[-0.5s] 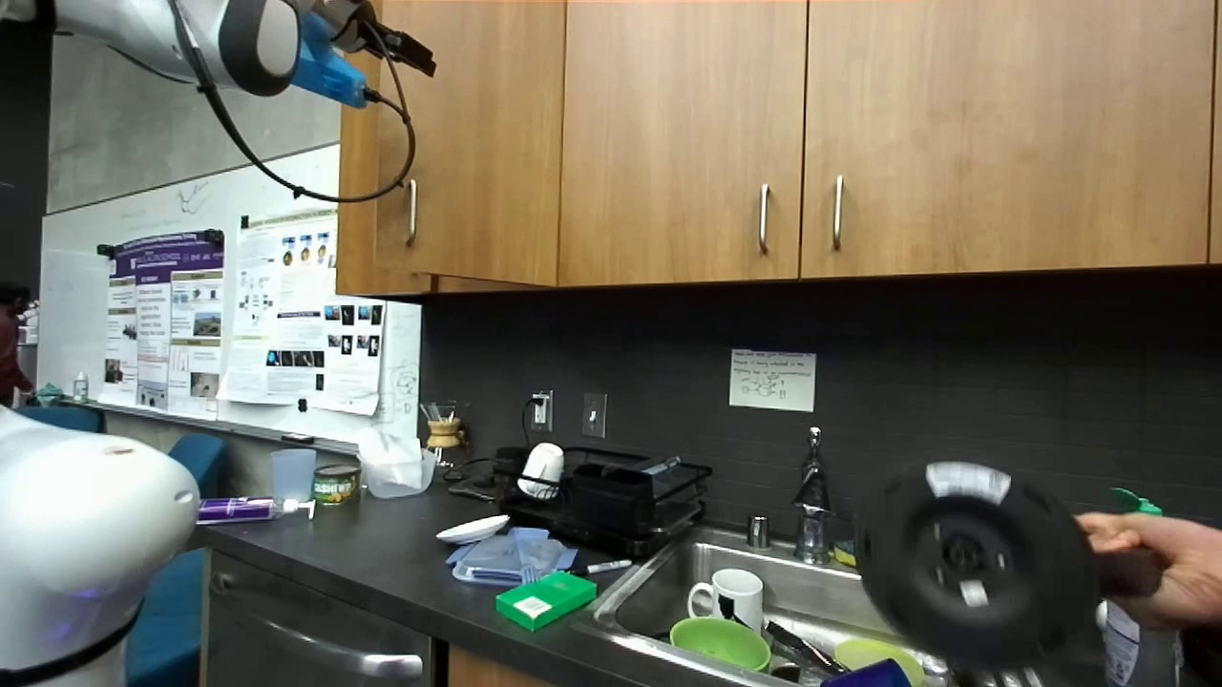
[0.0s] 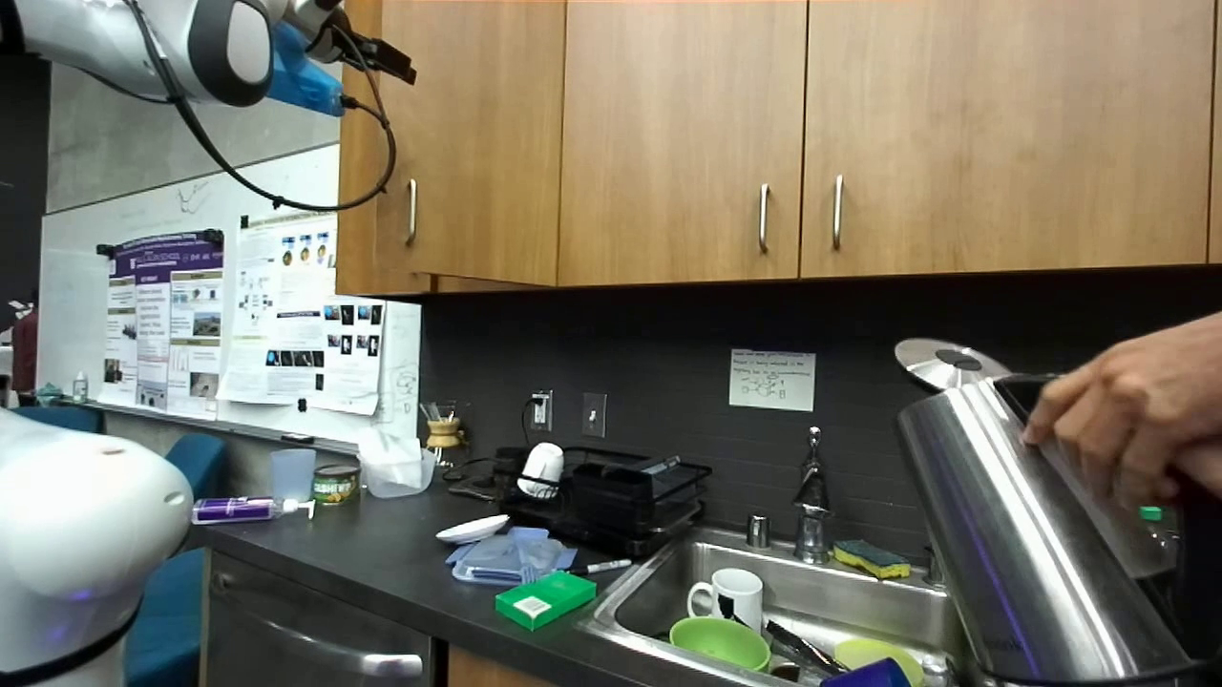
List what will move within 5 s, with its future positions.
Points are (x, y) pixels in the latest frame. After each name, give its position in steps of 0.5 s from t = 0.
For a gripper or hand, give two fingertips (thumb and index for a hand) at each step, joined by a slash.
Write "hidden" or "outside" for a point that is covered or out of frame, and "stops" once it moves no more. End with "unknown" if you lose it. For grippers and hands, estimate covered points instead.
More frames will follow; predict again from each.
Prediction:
stainless steel electric kettle: (1054, 534) hidden hidden hidden hidden hidden hidden hidden (1121, 576) (1026, 560) (966, 544)
hand on the right: (1069, 395)/(1027, 439) outside outside outside outside outside outside outside (1144, 481)/(1115, 557) (1013, 464)/(991, 524) (968, 473)/(947, 518)
hand on the left: outside outside outside outside outside outside outside outside (1000, 424)/(955, 427) (960, 443)/(932, 441) (970, 457)/(952, 450)
gripper: (413, 81)/(367, 70) (413, 81)/(367, 70) (396, 70)/(348, 59) (343, 34)/(289, 29) (288, 38)/(238, 51) (240, 45)/(202, 61) (227, 69)/(218, 74) (273, 88)/(273, 88) (278, 94)/(278, 94) (299, 105)/(298, 106) (354, 124)/(354, 125)

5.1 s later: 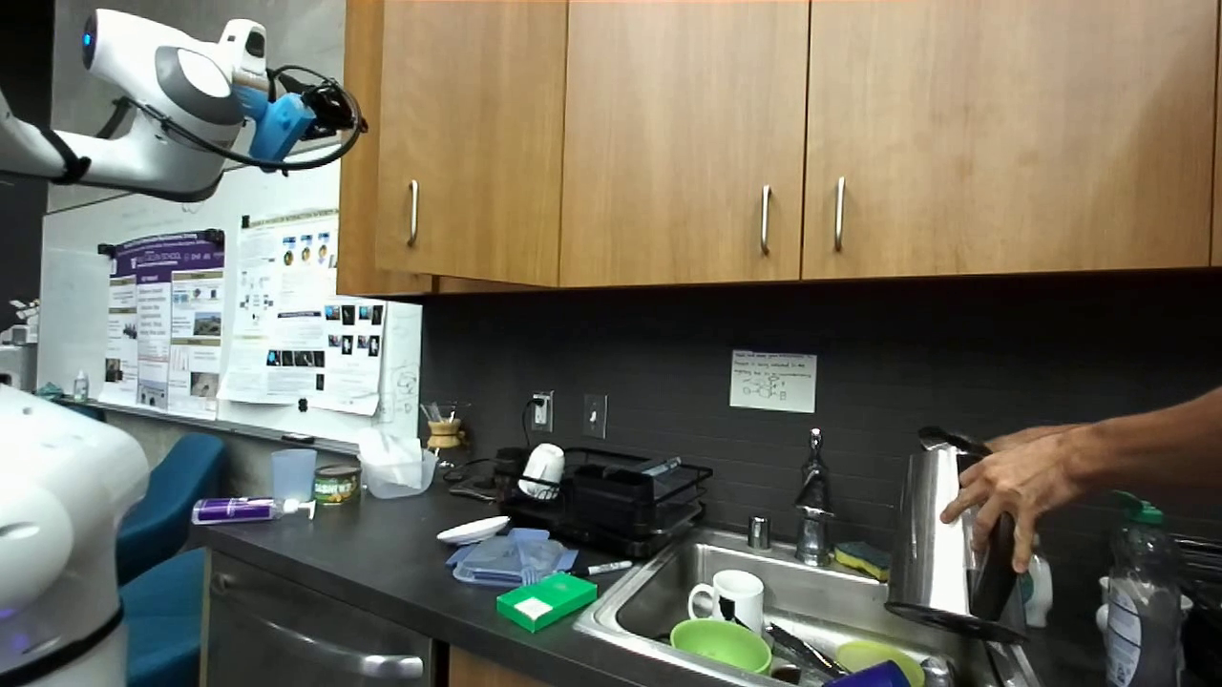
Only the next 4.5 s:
wooden cabinet door with metal handle: (470, 139) (479, 138) (488, 138) (507, 136) stops
stainless steel electric kettle: (955, 540) (944, 535) (933, 529) (930, 530) (932, 531) stops
hand on the right: (964, 477)/(943, 519) (959, 484)/(936, 521) (954, 491)/(929, 523) (951, 496)/(926, 526) (951, 498)/(926, 529) stops
hand on the left: (978, 460)/(960, 452) (976, 474)/(959, 467) (974, 489)/(957, 483) (974, 494)/(957, 490) stops
gripper: (365, 128)/(365, 128) (399, 125)/(399, 126) (429, 106)/(429, 107) (474, 117)/(474, 117) (476, 117)/(475, 117) (412, 88)/(412, 89) (329, 69)/(328, 69) (305, 127)/(304, 127) (313, 187)/(313, 187) (390, 260)/(388, 260)

